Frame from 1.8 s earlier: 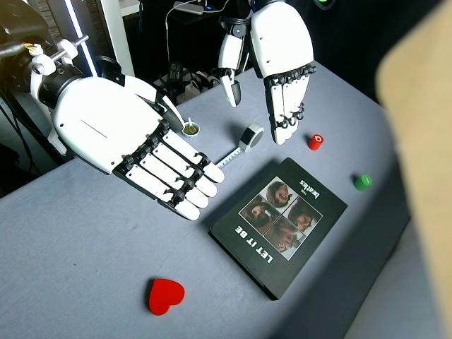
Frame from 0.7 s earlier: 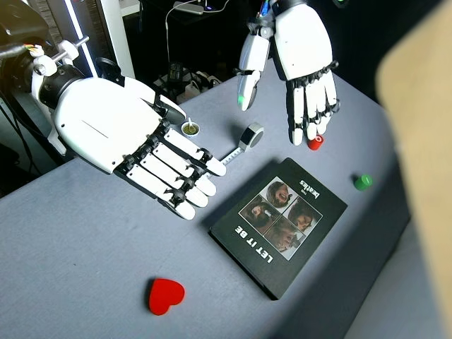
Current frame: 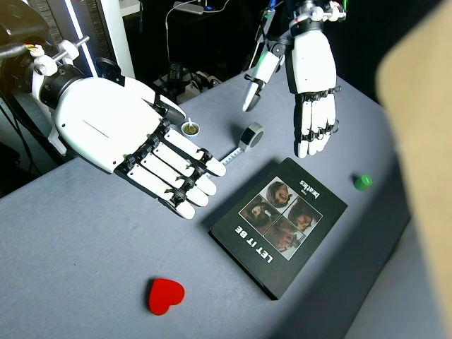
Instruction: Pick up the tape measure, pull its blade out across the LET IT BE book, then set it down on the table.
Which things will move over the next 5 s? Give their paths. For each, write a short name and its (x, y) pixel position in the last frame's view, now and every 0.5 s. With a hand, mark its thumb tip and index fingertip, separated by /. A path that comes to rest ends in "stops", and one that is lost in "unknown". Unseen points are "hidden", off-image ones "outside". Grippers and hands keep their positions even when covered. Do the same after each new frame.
right robot hand: (245, 111)/(301, 157) (249, 105)/(296, 151) (240, 103)/(276, 148) (236, 109)/(264, 152) (237, 116)/(259, 156) (237, 118)/(257, 157) (236, 121)/(256, 159) (238, 123)/(258, 162) (239, 122)/(257, 161) (240, 124)/(256, 161) (241, 126)/(253, 160)

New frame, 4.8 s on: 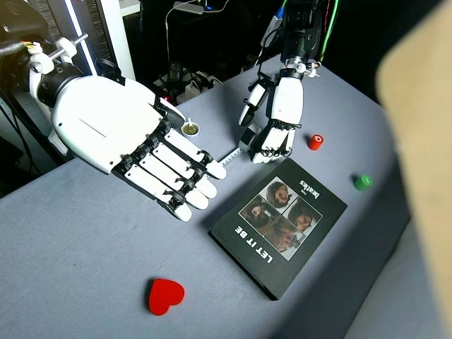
grey tape measure: (250, 137) (249, 136) (248, 135) (251, 134) (270, 133) (288, 132) (310, 135) (330, 135) (342, 135) stops
left robot hand: (184, 124)/(225, 175) (184, 124)/(224, 175) (184, 124)/(224, 175) (188, 124)/(227, 171) (206, 121)/(243, 151) (225, 119)/(259, 131) (250, 154)/(278, 171) (275, 167)/(300, 187) (302, 171)/(326, 189) (313, 179)/(336, 193) (307, 184)/(327, 196)
right robot hand: (241, 125)/(255, 162) (240, 126)/(250, 156) (240, 128)/(244, 151) (243, 128)/(244, 147) (261, 127)/(263, 147) (279, 126)/(282, 148) (298, 131)/(306, 155) (315, 132)/(327, 157) (326, 133)/(339, 158) (328, 133)/(342, 158) (327, 134)/(343, 158)

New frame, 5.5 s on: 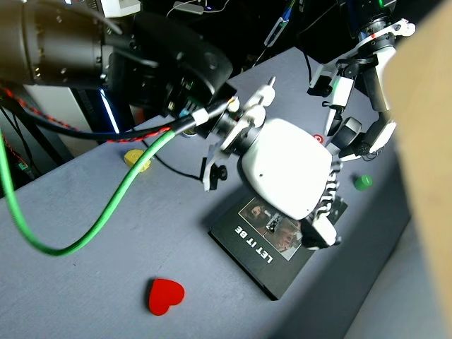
left robot hand: (300, 187)/(318, 198) (301, 197)/(318, 211) (297, 199)/(312, 212) (293, 200)/(307, 212) (291, 203)/(303, 214) (289, 205)/(299, 215) (289, 206)/(299, 215) (287, 206)/(295, 214) (279, 208)/(287, 216) (265, 220)/(274, 228) (253, 235)/(262, 243)

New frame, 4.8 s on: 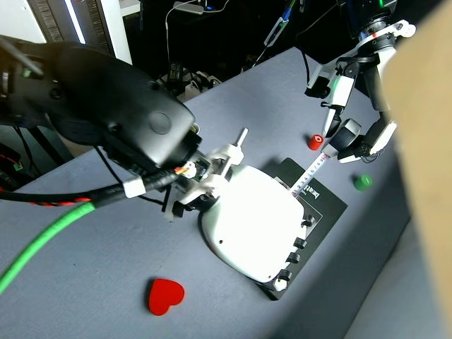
grey tape measure: (343, 138) (343, 137) (343, 137) (343, 137) (343, 137) (342, 138) (343, 137) (345, 136) (345, 136) (341, 140) (337, 149)
left robot hand: (256, 230)/(265, 237) (248, 244)/(257, 251) (232, 265)/(242, 273) (221, 281)/(232, 290) (219, 289)/(229, 298) (216, 297)/(227, 306) (216, 310)/(227, 318) (216, 322)/(227, 330) (226, 289)/(252, 316) (253, 188)/(314, 265) (258, 112)/(343, 189)
right robot hand: (325, 136)/(340, 161) (326, 136)/(341, 160) (326, 136)/(341, 160) (326, 136)/(341, 160) (325, 136)/(340, 160) (324, 136)/(340, 160) (326, 135)/(341, 159) (327, 135)/(343, 158) (327, 135)/(343, 159) (324, 139)/(340, 161) (321, 146)/(335, 169)

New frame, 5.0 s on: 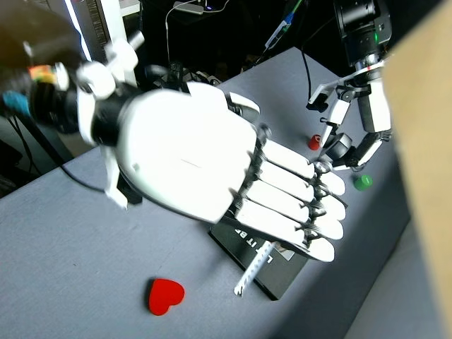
grey tape measure: (337, 149) (338, 154) (342, 153) (341, 152) (340, 150) (340, 150) (339, 148) (333, 135) (320, 128) (303, 130) (287, 132)
left robot hand: (258, 112)/(343, 189) (251, 114)/(320, 194) (248, 112)/(316, 187) (247, 112)/(315, 183) (246, 112)/(314, 179) (246, 112)/(314, 178) (246, 112)/(314, 178) (246, 112)/(314, 178) (245, 112)/(312, 176) (244, 112)/(311, 174) (242, 112)/(309, 173)
right robot hand: (321, 146)/(335, 169) (323, 151)/(335, 173) (328, 150)/(340, 172) (328, 149)/(339, 170) (327, 148)/(338, 168) (327, 148)/(338, 168) (324, 145)/(336, 167) (319, 132)/(331, 154) (307, 125)/(320, 147) (291, 126)/(305, 149) (275, 128)/(291, 150)

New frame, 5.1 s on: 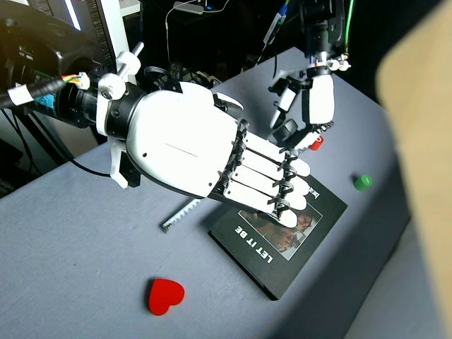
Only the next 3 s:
grey tape measure: (283, 132) (288, 139) (292, 145) (295, 150) (297, 153) stops
left robot hand: (242, 112)/(309, 172) (242, 112)/(309, 172) (242, 112)/(309, 172) (242, 112)/(309, 173) (243, 111)/(311, 171) (241, 115)/(296, 174) (222, 136)/(230, 155)
right robot hand: (272, 128)/(288, 150) (276, 133)/(294, 154) (280, 139)/(300, 157) (290, 139)/(316, 160) (312, 131)/(350, 161) (305, 125)/(342, 162) (271, 119)/(298, 127)

